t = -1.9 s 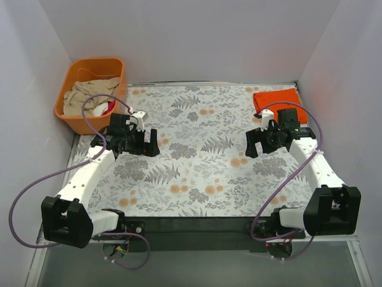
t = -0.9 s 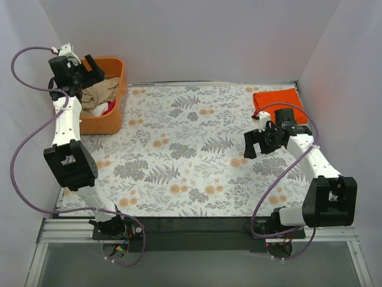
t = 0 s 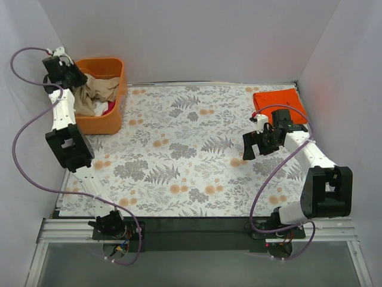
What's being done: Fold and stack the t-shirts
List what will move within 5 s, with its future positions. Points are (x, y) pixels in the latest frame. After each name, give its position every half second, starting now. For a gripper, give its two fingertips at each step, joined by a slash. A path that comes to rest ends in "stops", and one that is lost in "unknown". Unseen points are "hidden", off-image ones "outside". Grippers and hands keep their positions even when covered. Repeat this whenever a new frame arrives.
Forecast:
tan t-shirt: (94, 93) (91, 56) (140, 111) (188, 166) (187, 167) (187, 167) (189, 168) (196, 171) (202, 174) stops
robot's left gripper: (86, 78)/(88, 77) (87, 11)/(89, 11) (120, 2)/(122, 4) (158, 134)/(159, 135) (140, 154)/(148, 163) (153, 124)/(164, 130) (160, 130)/(171, 136) (166, 119)/(168, 120) (149, 178)/(150, 182) (147, 139)/(152, 148) (155, 138)/(163, 146)
robot's right gripper: (244, 158)/(260, 152) (245, 148)/(261, 141) (245, 144)/(261, 137) (245, 147)/(261, 139) (242, 163)/(251, 157) (235, 173)/(243, 169) (238, 175)/(239, 175) (255, 134)/(256, 134) (261, 178)/(261, 178) (260, 177)/(265, 169) (260, 178)/(265, 171)

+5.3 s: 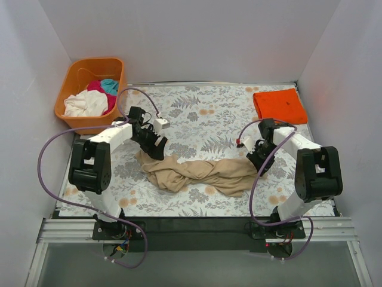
tan t-shirt: (199, 173) (198, 170) (200, 147) (200, 163) (200, 164) stops
robot's left gripper: (156, 151)/(164, 159) (159, 143)/(161, 145) (153, 109)/(155, 110) (147, 158)/(148, 160) (145, 154)/(147, 158) (145, 154)/(147, 157) (145, 153)/(148, 157) (142, 143)/(146, 148) (141, 140)/(148, 145) (153, 150)/(158, 152) (175, 150)/(176, 152)
robot's right gripper: (260, 175)/(261, 174) (261, 155)/(262, 155) (257, 128)/(258, 128) (258, 178)/(261, 169) (256, 151)/(260, 146) (256, 145)/(258, 143) (254, 151)/(257, 149) (255, 150)/(256, 149) (259, 156)/(260, 155) stops

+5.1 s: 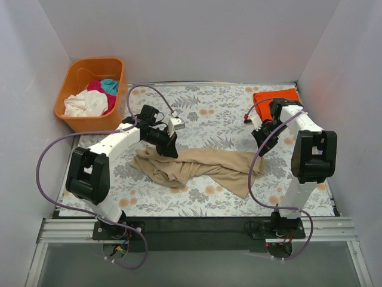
tan t-shirt: (200, 167) (199, 168) (199, 168) (199, 168) (201, 168) (202, 167) (201, 168) (201, 168) (202, 167) (204, 152) (204, 139)
robot's left gripper: (177, 156)/(178, 158) (166, 156)/(169, 165) (140, 167)/(144, 176) (137, 175)/(140, 185) (140, 176)/(140, 178) (138, 153)/(139, 154) (139, 164)/(140, 166) (139, 164)/(140, 165) (139, 161)/(140, 163) (135, 118)/(137, 119) (108, 96)/(111, 98)
robot's right gripper: (260, 155)/(261, 155) (260, 156)/(260, 155) (261, 156)/(261, 155) (261, 156)/(261, 155) (261, 155)/(261, 155) (262, 150)/(263, 150) (257, 159)/(258, 158) (257, 159)/(260, 156) (259, 154)/(260, 154) (271, 122)/(272, 122) (298, 104)/(299, 104)

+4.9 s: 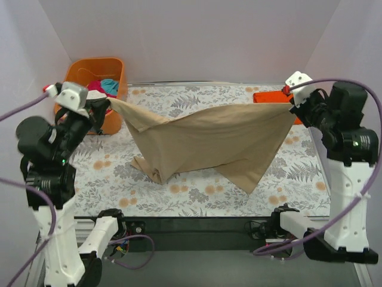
tan t-shirt: (206, 139) (200, 137) (202, 146) (197, 103) (203, 117) (202, 136) (200, 154) (199, 173) (200, 173) stops
robot's left gripper: (107, 96)/(111, 98) (49, 88)/(55, 89) (86, 66)/(90, 67) (94, 55)/(97, 56) (47, 82)/(53, 84) (58, 71)/(64, 73) (128, 106)/(130, 107) (145, 109)/(147, 109) (146, 100)/(147, 100) (141, 112)/(143, 113) (144, 160)/(145, 161)
robot's right gripper: (298, 104)/(299, 104) (359, 77)/(361, 77) (313, 69)/(315, 69) (311, 63)/(312, 62) (364, 80)/(367, 79) (356, 73)/(358, 72) (277, 114)/(278, 114) (263, 120)/(263, 119) (264, 104)/(265, 104) (274, 111)/(275, 111) (269, 140)/(270, 139)

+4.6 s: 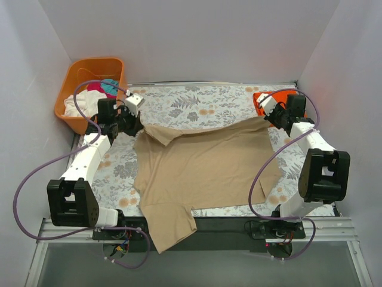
robot's left gripper: (142, 126)/(144, 127) (143, 161)/(145, 162) (146, 162)/(147, 163) (143, 164)/(149, 170) (139, 131)/(148, 136) (139, 138)/(145, 141) (138, 124)/(142, 126) (147, 119)/(153, 128) (162, 157)/(162, 167) (159, 156)/(159, 160) (155, 131)/(156, 133)
robot's right gripper: (272, 118)/(273, 117) (269, 140)/(270, 140) (272, 134)/(272, 133) (270, 146)/(275, 137) (269, 116)/(271, 113) (255, 134)/(257, 131) (256, 134)/(258, 130) (248, 129)/(252, 123) (248, 131)/(252, 126) stops

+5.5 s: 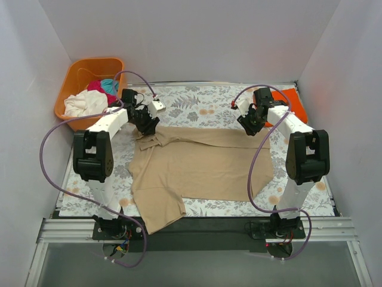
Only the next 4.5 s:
robot's left gripper: (152, 127)/(155, 134) (162, 139)/(163, 146) (163, 141)/(164, 146) (164, 142)/(164, 144) (167, 146)/(167, 148) (163, 151)/(164, 156) (134, 148)/(140, 151) (134, 144)/(136, 145) (127, 148)/(131, 150) (129, 130)/(133, 132)
robot's right gripper: (248, 134)/(252, 129) (247, 136)/(251, 132) (248, 137)/(251, 133) (248, 137)/(251, 134) (248, 137)/(252, 134) (249, 139)/(252, 135) (252, 151)/(255, 148) (252, 153)/(255, 151) (253, 153)/(256, 150) (252, 147)/(254, 144)

